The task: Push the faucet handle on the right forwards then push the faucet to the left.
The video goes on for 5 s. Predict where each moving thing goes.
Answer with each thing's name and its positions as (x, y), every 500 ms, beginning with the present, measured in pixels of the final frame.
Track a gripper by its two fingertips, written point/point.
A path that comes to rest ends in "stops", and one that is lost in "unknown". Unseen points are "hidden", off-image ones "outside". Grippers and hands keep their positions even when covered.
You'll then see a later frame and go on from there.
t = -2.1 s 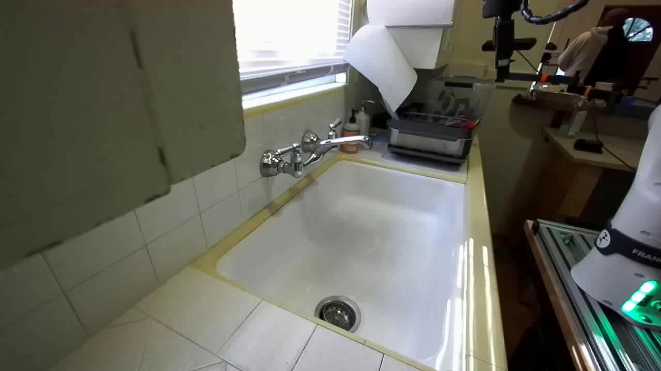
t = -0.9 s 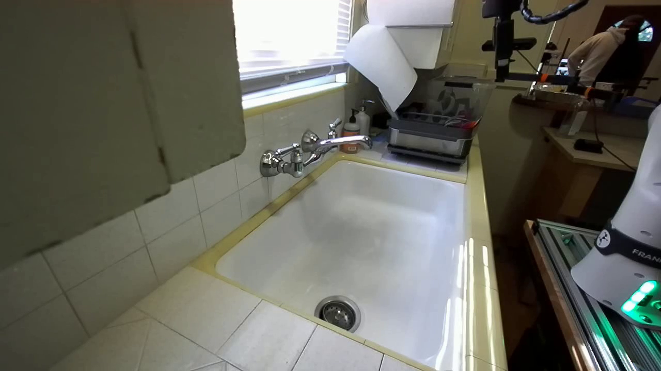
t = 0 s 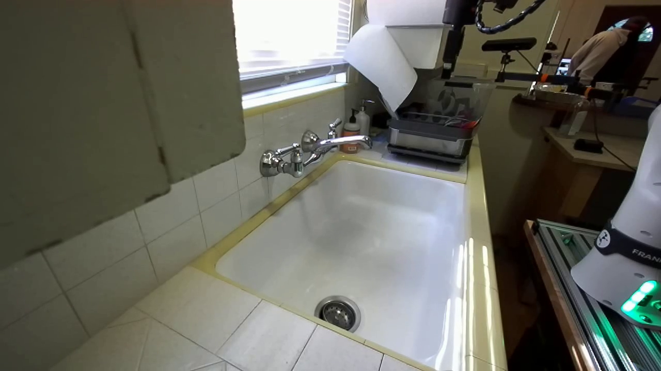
gripper: (449, 72)/(446, 79) (445, 70)/(438, 77) (415, 77)/(402, 79) (396, 85)/(380, 86) (384, 94)/(363, 94) (377, 103)/(354, 102) (369, 111)/(346, 109) (360, 120)/(336, 118) (353, 123)/(334, 121) stops

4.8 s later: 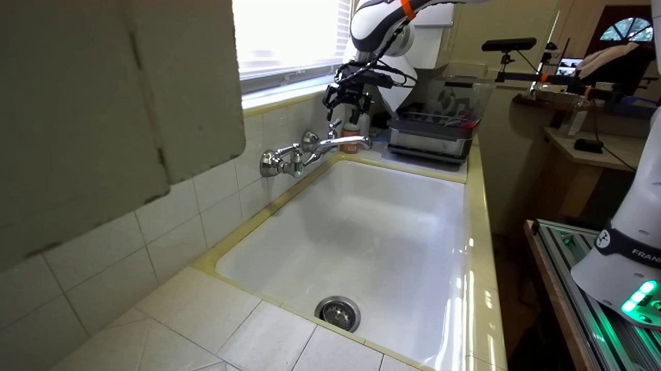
gripper: (354, 124)/(330, 121) (348, 128)/(333, 126) (342, 127)/(333, 126) (342, 127)/(333, 126) (343, 127)/(334, 126) (344, 127)/(335, 126) (344, 127)/(336, 125) (344, 127)/(336, 125) (344, 127)/(336, 125) (359, 126)/(345, 122) (422, 116)/(397, 119)

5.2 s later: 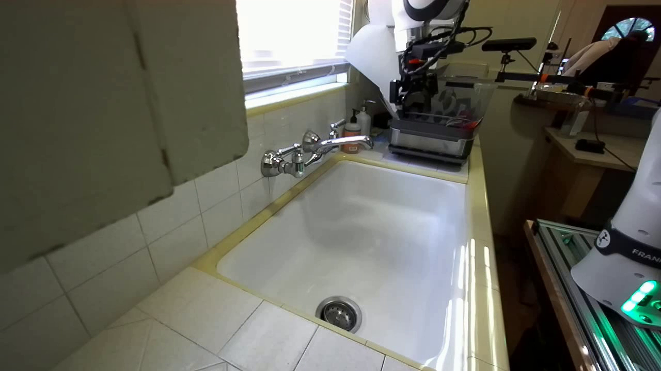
gripper: (427, 112)/(404, 118) (401, 107)/(380, 113) (374, 110)/(355, 112) (357, 115)/(338, 115) (354, 122)/(336, 123) (355, 121)/(337, 122) (364, 117)/(345, 121) (381, 122)/(363, 130) (364, 113)/(346, 117) (357, 115)/(339, 116) (358, 118)/(340, 120)

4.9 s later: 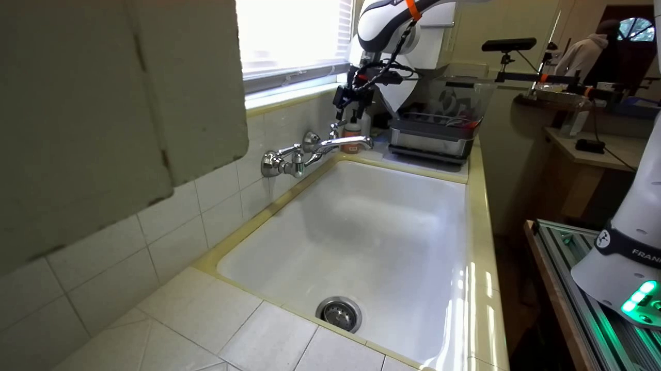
gripper: (358, 118)/(340, 120) (358, 119)/(340, 121) (357, 121)/(339, 123) (361, 122)/(343, 124) (368, 123)/(350, 127) (372, 114)/(354, 119) (376, 98)/(358, 103) (381, 102)/(364, 107) (377, 120)/(366, 128) (373, 132)/(365, 139) (365, 139)/(358, 147)

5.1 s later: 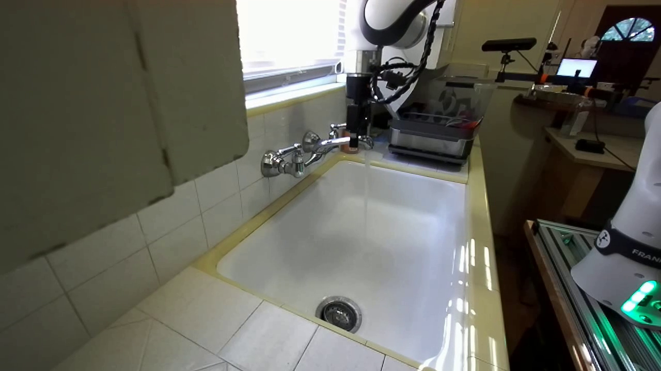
gripper: (362, 141)/(355, 148) (355, 147)/(351, 150) (352, 155)/(352, 155) (352, 155)/(352, 156) (351, 156)/(351, 157) (351, 151)/(345, 157) (350, 151)/(336, 158) (347, 152)/(329, 157) (344, 154)/(319, 156) (343, 154)/(315, 155) (341, 155)/(313, 156)

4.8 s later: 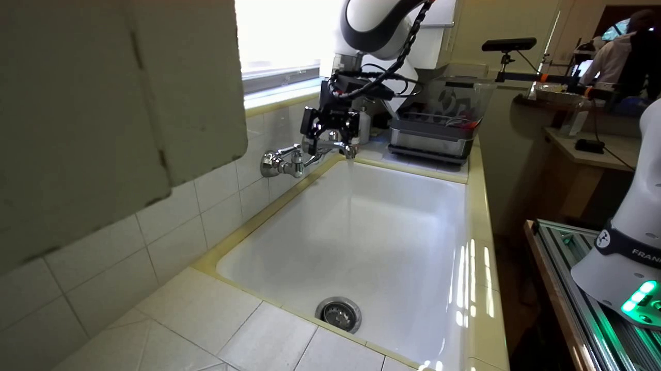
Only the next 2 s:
gripper: (341, 154)/(314, 156) (341, 154)/(313, 156) (342, 152)/(315, 157) (344, 128)/(320, 134) (358, 100)/(336, 104)

